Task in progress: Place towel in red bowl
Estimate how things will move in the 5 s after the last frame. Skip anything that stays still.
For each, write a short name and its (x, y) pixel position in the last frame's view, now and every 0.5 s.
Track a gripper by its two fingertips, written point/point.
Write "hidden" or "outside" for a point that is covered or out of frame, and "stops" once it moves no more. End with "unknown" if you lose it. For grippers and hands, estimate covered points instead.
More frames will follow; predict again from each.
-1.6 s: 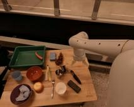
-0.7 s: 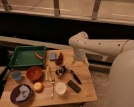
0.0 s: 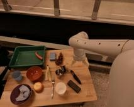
robot's right gripper: (74, 65)/(89, 66) (74, 65)/(89, 66) (70, 64)/(86, 64) (54, 64)/(69, 60) (44, 65)/(59, 60) (42, 66)/(58, 60) (28, 70)/(44, 63) (15, 79)/(32, 69) (15, 81)/(31, 70) (14, 86)/(31, 75) (13, 90)/(30, 79)

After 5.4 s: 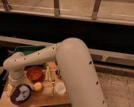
blue-grey towel: (23, 93) (23, 93) (23, 93) (23, 93) (25, 93) (24, 93) (23, 94) (22, 93) (22, 93) (22, 93) (20, 94)
purple bowl: (21, 95) (21, 95) (21, 95) (21, 95) (23, 94) (25, 92) (26, 90) (27, 88) (26, 88) (25, 88) (23, 90)
yellow-orange apple: (38, 87) (38, 87) (38, 87) (38, 87) (38, 87) (40, 86) (41, 86) (41, 86) (40, 85) stops
robot's right gripper: (10, 95)/(27, 84) (9, 96)/(26, 84) (10, 98)/(27, 87) (12, 99)/(28, 88) (13, 98)/(29, 87) (11, 100)/(27, 89) (14, 99)/(22, 93) (16, 93)/(17, 93) (15, 92)/(16, 91) (14, 94)/(16, 92) (9, 98)/(18, 91)

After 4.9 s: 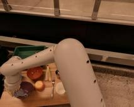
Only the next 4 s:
blue-grey towel: (21, 94) (19, 96) (17, 98) (19, 96) (26, 85) (30, 78) (32, 76) (36, 71) (36, 72)
purple bowl: (24, 90) (20, 93) (17, 97) (16, 98) stops
robot's right gripper: (9, 98)/(18, 91) (8, 98)/(17, 91) (7, 99)/(12, 95) (8, 96)/(12, 93) (19, 85)/(22, 82) (26, 76)/(29, 74) (26, 75)/(30, 73) (31, 68)/(34, 66) (30, 71)/(37, 67)

